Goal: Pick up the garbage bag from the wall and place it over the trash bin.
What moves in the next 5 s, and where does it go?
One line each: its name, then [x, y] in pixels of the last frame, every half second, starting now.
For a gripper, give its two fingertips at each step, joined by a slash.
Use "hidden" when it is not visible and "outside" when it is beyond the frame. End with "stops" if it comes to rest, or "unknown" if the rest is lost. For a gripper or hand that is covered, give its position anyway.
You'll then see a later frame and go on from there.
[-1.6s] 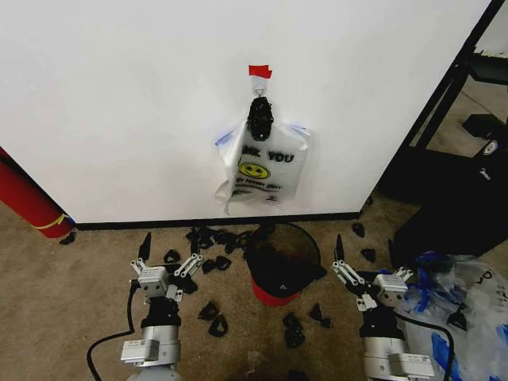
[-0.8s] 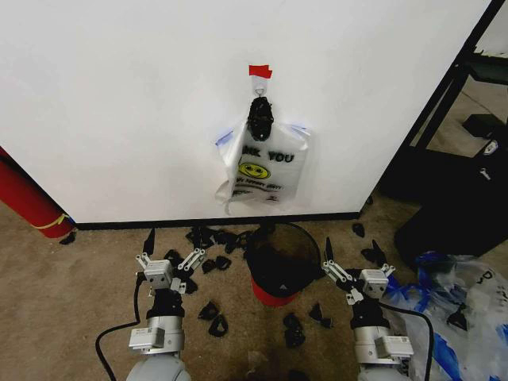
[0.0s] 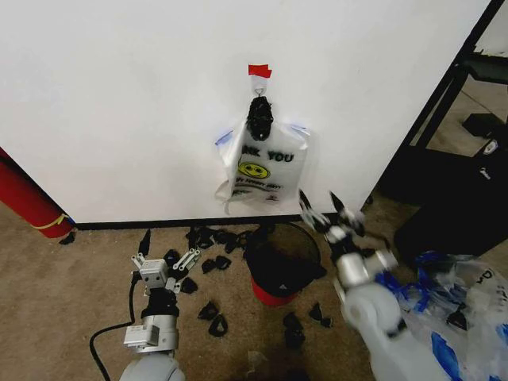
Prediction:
robot's left gripper: [150, 232]/[190, 228] [140, 235]/[181, 229] [132, 235]/[174, 229] [128, 233]/[171, 227] [130, 231]/[173, 225] [132, 232]/[175, 226] [138, 232]/[180, 226] [144, 231]/[185, 226] [140, 229]/[182, 225] [138, 234]/[179, 229] [138, 233]/[178, 228]
robot's right gripper: [325, 188]/[299, 187] [279, 141]/[260, 134] [266, 132]/[247, 124] [262, 129]/[253, 126] [263, 128]/[263, 128] [269, 148]/[269, 148] [281, 183]/[281, 183] [288, 225]/[288, 225] [285, 183]/[281, 181] [271, 152]/[264, 136] [271, 148]/[267, 134]

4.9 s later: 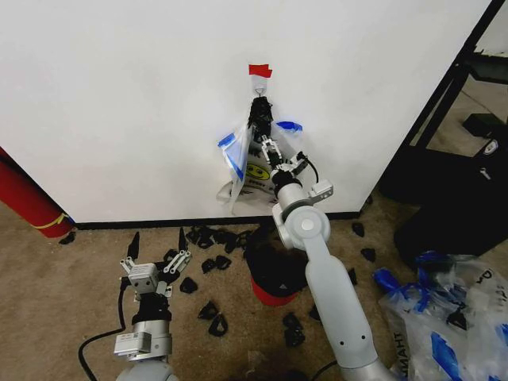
translucent plastic bag with blue handles: [264, 165] [265, 165] [266, 165] [267, 169] [271, 178] [275, 187] [281, 197] [285, 202] [281, 187] [279, 178] [280, 178]
robot's left gripper: [139, 234]/[180, 229] [136, 232]/[178, 227] [134, 232]/[176, 226] [140, 232]/[181, 226] [143, 229]/[184, 224] [139, 227]/[181, 222] [137, 230]/[179, 224] [135, 232]/[177, 226] [146, 224]/[188, 220] [198, 197]/[232, 198] [232, 172]/[257, 161]
robot's right gripper: [268, 150]/[263, 133] [271, 140]/[270, 136] [264, 146]/[264, 146] [286, 184]/[286, 184] [301, 225]/[301, 225] [300, 255]/[300, 255] [302, 272]/[302, 272] [300, 297]/[300, 298] [302, 251]/[302, 251] [299, 223]/[299, 223] [309, 223]/[309, 223]

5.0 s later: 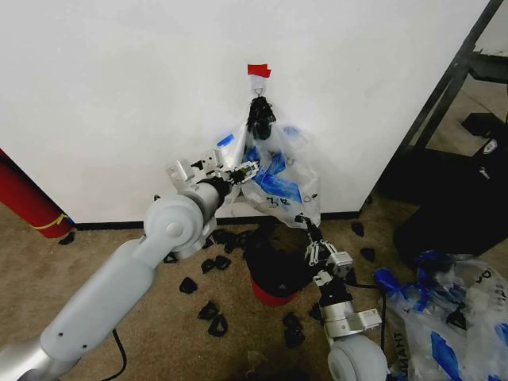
translucent plastic bag with blue handles: [280, 178] [281, 178] [281, 179] [275, 182] [264, 181] [266, 178] [265, 177] [265, 177] [271, 183] [287, 204] [292, 220]
robot's left gripper: [232, 172]/[257, 161] [243, 178]/[262, 169] [250, 175]/[253, 173] [246, 168]/[246, 168] [243, 173]/[243, 172] [254, 171]/[254, 170] [253, 169]/[253, 169] [250, 169]/[250, 169] [243, 188]/[243, 188] [247, 211]/[247, 211] [235, 213]/[235, 213]
robot's right gripper: [309, 223]/[309, 223] [310, 222]/[310, 222] [311, 222]/[311, 222] [315, 222]/[314, 222] [332, 215]/[313, 223] [325, 189]/[294, 198] [300, 185]/[286, 186] [293, 181]/[293, 181] [310, 191]/[310, 191] [348, 229]/[348, 229] [365, 214]/[365, 214]

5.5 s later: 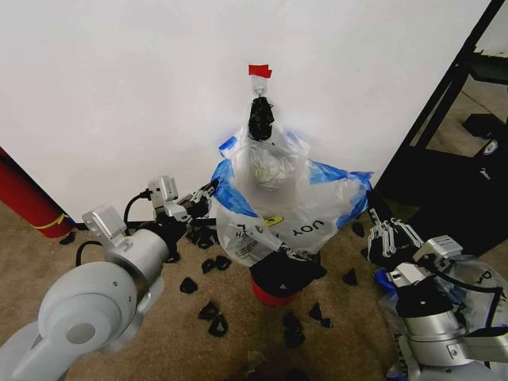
translucent plastic bag with blue handles: [286, 201] [295, 210] [289, 226] [291, 234] [287, 246] [288, 255] [292, 260] [289, 268] [287, 271] [283, 269] [281, 266]
robot's left gripper: [216, 183]/[216, 183] [238, 193]/[238, 193] [245, 204]/[245, 204] [257, 211]/[258, 211] [243, 237]/[244, 237] [236, 265]/[236, 265] [229, 276]/[229, 276] [227, 288]/[227, 288] [228, 297]/[228, 297] [225, 296]/[225, 296] [223, 296]/[224, 296]
robot's right gripper: [370, 195]/[370, 195] [374, 194]/[374, 194] [354, 200]/[354, 200] [350, 204]/[350, 204] [330, 236]/[330, 236] [343, 259]/[343, 259] [357, 253]/[357, 253] [353, 252]/[353, 252] [348, 264]/[348, 264] [336, 259]/[336, 259] [330, 251]/[330, 251]

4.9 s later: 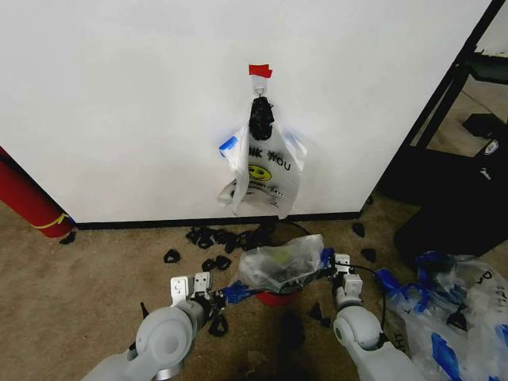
translucent plastic bag with blue handles: [281, 266] [283, 268] [283, 268] [283, 268] [283, 268] [283, 268] [284, 268] [282, 263] [257, 260] [254, 263] [252, 265]
black mesh trash bin with red base: [281, 263] [281, 263] [281, 263] [281, 263] [281, 263] [281, 263] [283, 263] [275, 260] [248, 258] [245, 261] [242, 264]
robot's left gripper: [223, 293]/[223, 293] [222, 292]/[234, 292] [207, 279]/[238, 281] [225, 231]/[254, 237] [240, 227]/[264, 234] [252, 234]/[268, 239] [260, 234]/[263, 235] [251, 233]/[252, 233] [218, 242]/[219, 241] [219, 245]/[220, 245] [211, 261]/[212, 261]
robot's right gripper: [330, 251]/[330, 251] [349, 254]/[339, 254] [383, 260]/[352, 264] [441, 254]/[394, 255] [463, 266]/[411, 261] [465, 255]/[412, 250] [464, 254]/[412, 249] [461, 251]/[410, 246] [445, 243]/[396, 239] [450, 241]/[399, 237] [445, 239]/[395, 235]

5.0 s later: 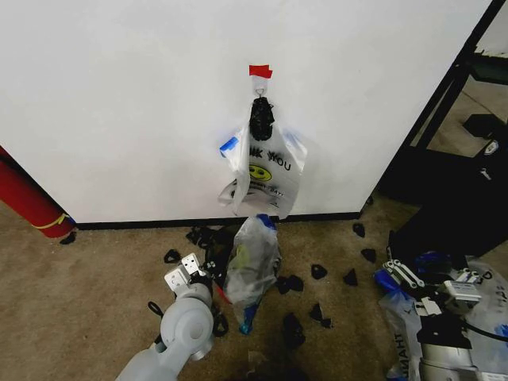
robot's left gripper: [211, 261]/[212, 261] [203, 259]/[211, 255] [198, 223]/[228, 226] [255, 239]/[281, 261] [244, 235]/[267, 256] [215, 227]/[239, 244] [214, 223]/[241, 240] [214, 206]/[245, 222] [208, 203]/[240, 219] stops
robot's right gripper: [445, 239]/[395, 235] [442, 239]/[392, 236] [454, 246]/[404, 238] [466, 253]/[416, 241] [463, 250]/[413, 239] [435, 251]/[390, 242] [357, 251]/[326, 247] [308, 253]/[280, 250] [292, 258]/[264, 255] [283, 265]/[261, 262] [277, 267]/[264, 265]

